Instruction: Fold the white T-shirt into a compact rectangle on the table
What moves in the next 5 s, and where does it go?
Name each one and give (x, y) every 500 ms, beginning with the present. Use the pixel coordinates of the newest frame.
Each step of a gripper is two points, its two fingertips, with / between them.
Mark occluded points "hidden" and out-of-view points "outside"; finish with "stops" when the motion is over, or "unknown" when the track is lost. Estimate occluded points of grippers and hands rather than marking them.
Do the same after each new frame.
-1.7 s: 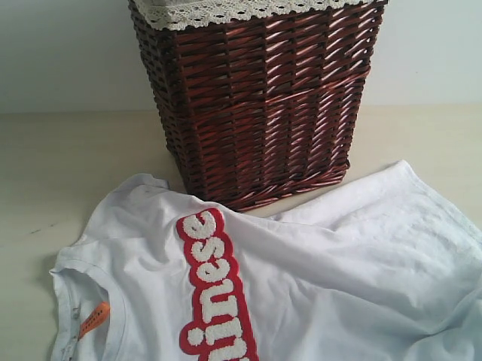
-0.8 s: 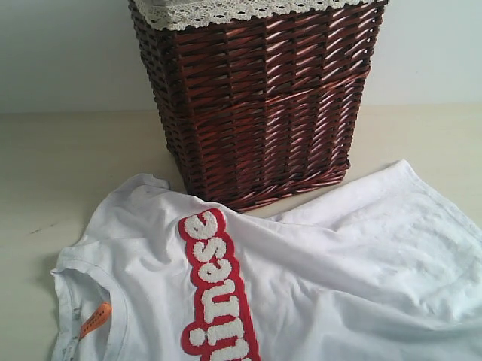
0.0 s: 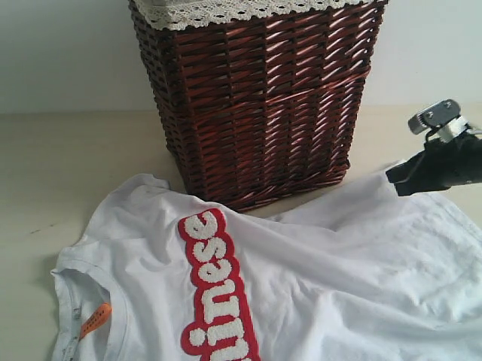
robot's right gripper: (389, 173)/(389, 173) (411, 183)/(411, 183) (374, 137)/(374, 137) (193, 307)/(193, 306) outside outside outside (120, 325)/(120, 324) (276, 79)/(276, 79) outside outside

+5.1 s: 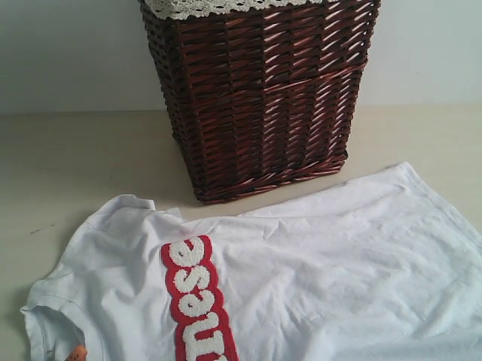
robot's left gripper: outside outside outside outside outside outside (3, 222)/(4, 223) (72, 285)/(72, 286) (118, 156)/(125, 161) (131, 202)/(133, 227) (144, 186)/(145, 210)

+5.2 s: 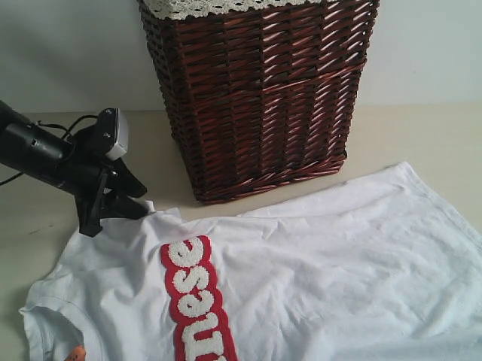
white T-shirt with red lettering: (269, 281) (266, 279) (261, 275) (246, 270) (247, 268) (247, 268) (241, 273) stops
robot's left gripper: (144, 192)/(145, 216) (138, 199)/(139, 200) (103, 166)/(103, 166) (99, 124)/(100, 125) (75, 137)/(121, 162) (112, 226)/(113, 228) (96, 297)/(96, 297) (90, 285)/(91, 295) (114, 177)/(118, 183) (134, 192)/(134, 192) (109, 160)/(110, 161)

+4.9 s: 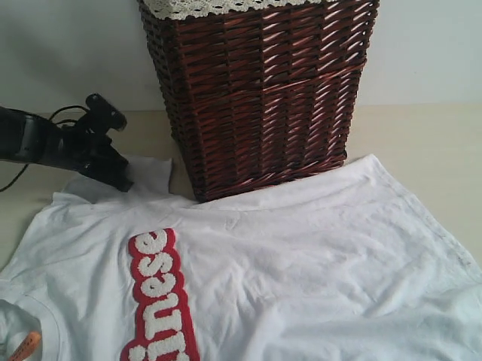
robot's left gripper: (119, 164)/(119, 165) (82, 99)/(85, 101) (26, 228)/(31, 247) (22, 309)/outside (12, 314)/outside (24, 341)/outside (31, 327)/outside stops
robot's right gripper: outside outside outside outside outside outside outside outside outside outside (465, 226)/(464, 224)

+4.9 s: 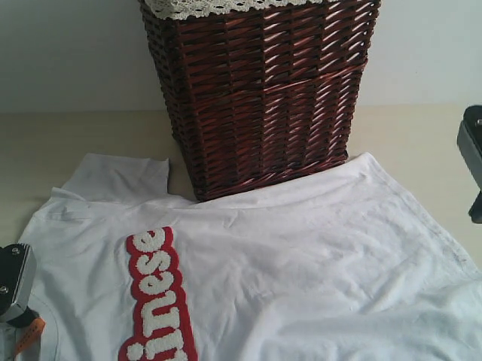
white T-shirt with red lettering: (238, 271) (238, 271) (238, 271) (239, 270) (239, 270) (240, 270) (241, 269) (243, 269) (244, 268) (246, 268) (248, 272)
robot's left gripper: (31, 326)/outside (31, 326)/outside (31, 326)/outside (31, 326)/outside (31, 326)/outside (28, 318)/outside (28, 318)/outside (25, 316)/outside (19, 320)/outside (17, 336)/outside (14, 358)/outside
robot's right gripper: (478, 220)/(478, 219) (387, 224)/(383, 163) (468, 281)/(423, 222) outside/(431, 232) (480, 287)/(432, 232) (480, 287)/(433, 231) (470, 286)/(435, 230) (466, 286)/(438, 231) (467, 287)/(438, 231) (470, 269)/(457, 248) (474, 270)/(473, 268)

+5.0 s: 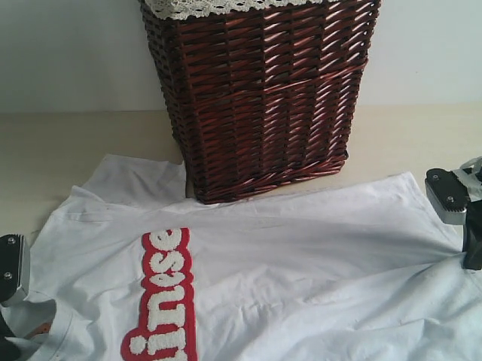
white T-shirt with red lettering: (248, 272) (248, 274) (248, 274) (247, 272) (233, 260) (218, 191) (223, 181) (243, 265) (241, 325) (229, 315) (226, 331)
robot's left gripper: (14, 358)/outside (14, 358)/outside (14, 358)/outside (14, 355)/(14, 359) outside outside outside outside outside outside outside
robot's right gripper: (474, 270)/(473, 268) (478, 277)/(477, 276) outside/(475, 273) (477, 278)/(476, 277) outside outside outside outside outside outside outside

